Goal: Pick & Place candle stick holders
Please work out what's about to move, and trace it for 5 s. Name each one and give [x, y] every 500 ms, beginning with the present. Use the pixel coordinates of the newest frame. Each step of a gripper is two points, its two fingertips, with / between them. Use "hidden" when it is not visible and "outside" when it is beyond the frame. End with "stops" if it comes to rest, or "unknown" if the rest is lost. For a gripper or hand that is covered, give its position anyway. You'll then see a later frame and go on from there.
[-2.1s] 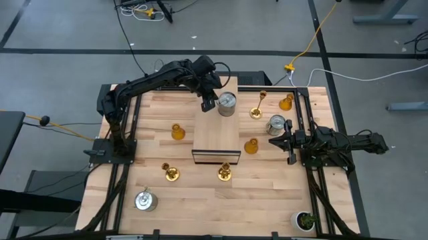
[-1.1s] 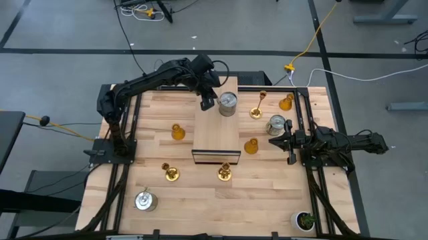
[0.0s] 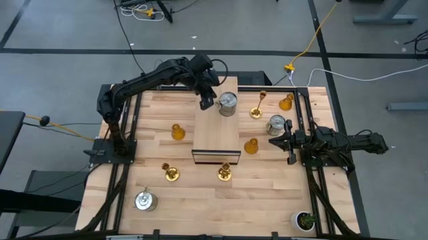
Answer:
robot's left gripper: [216, 96]/[216, 96] [217, 98]/[217, 98] [217, 98]/[217, 98] [214, 97]/[214, 97] [209, 92]/[209, 92] [206, 93]/[206, 93] [203, 96]/[203, 96] [202, 97]/[202, 97] [200, 100]/[200, 100] stops

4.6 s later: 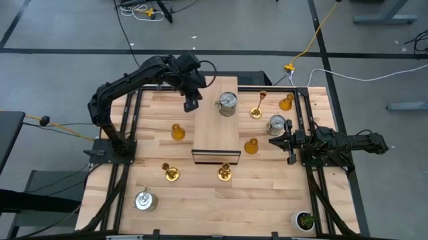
robot's left gripper: [202, 98]/[202, 98] [202, 102]/[202, 102] [185, 111]/[185, 111] [179, 115]/[179, 116] [185, 112]/[185, 112] [189, 115]/[190, 116] [187, 121]/[187, 121] [186, 122]/[186, 123] [186, 122]/[186, 122] [183, 120]/[184, 121] [180, 114]/[184, 123]

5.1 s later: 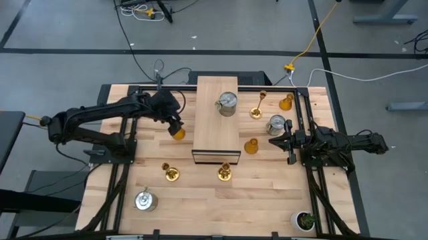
robot's left gripper: [179, 114]/[184, 123] [177, 118]/[184, 128] [175, 120]/[182, 131] [173, 121]/[180, 131] [174, 123]/[180, 131] [175, 124]/[179, 130] [175, 124]/[179, 130] [175, 125]/[179, 130] [174, 125]/[178, 131] [173, 124]/[177, 129] [172, 119]/[176, 124]

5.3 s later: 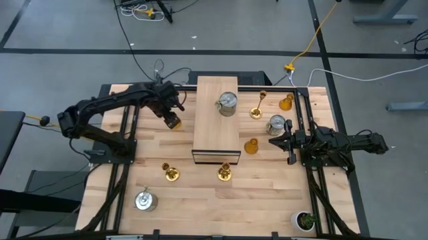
amber glass candle holder: [174, 123] [175, 115] [177, 105] [184, 107] [192, 108] [200, 117] [206, 123] [207, 126] [204, 133] [201, 140] [202, 140]
robot's left gripper: [171, 115]/[175, 120] [171, 107]/[175, 112] [172, 99]/[176, 104] [176, 94]/[180, 100] [184, 100]/[187, 107] [197, 112]/[198, 119] [200, 113]/[202, 121] [206, 119]/[208, 126] [202, 128]/[204, 135] [199, 132]/[201, 140] [200, 135]/[201, 143]

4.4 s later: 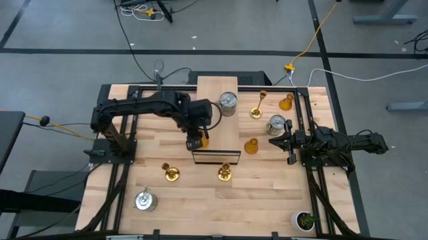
robot's left gripper: [199, 131]/[201, 139] [199, 134]/[201, 142] [200, 134]/[201, 142] [202, 135]/[203, 143] [202, 134]/[203, 143] [202, 133]/[204, 143] [202, 133]/[203, 143] [203, 134]/[204, 144] [204, 129]/[206, 141] [197, 122]/[199, 135] [184, 124]/[185, 138]

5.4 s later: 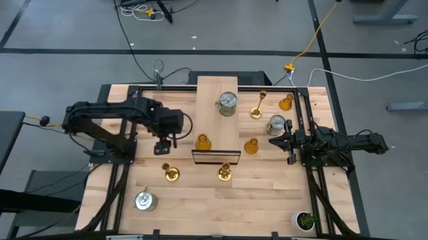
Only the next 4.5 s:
robot's left gripper: [171, 131]/[171, 145] [169, 137]/[167, 151] [167, 145]/[163, 159] [162, 153]/[157, 168] [156, 166]/[147, 180] [155, 175]/[144, 189] [154, 180]/[143, 193] [147, 186]/[136, 198] [148, 193]/[136, 204] [152, 193]/[136, 209]

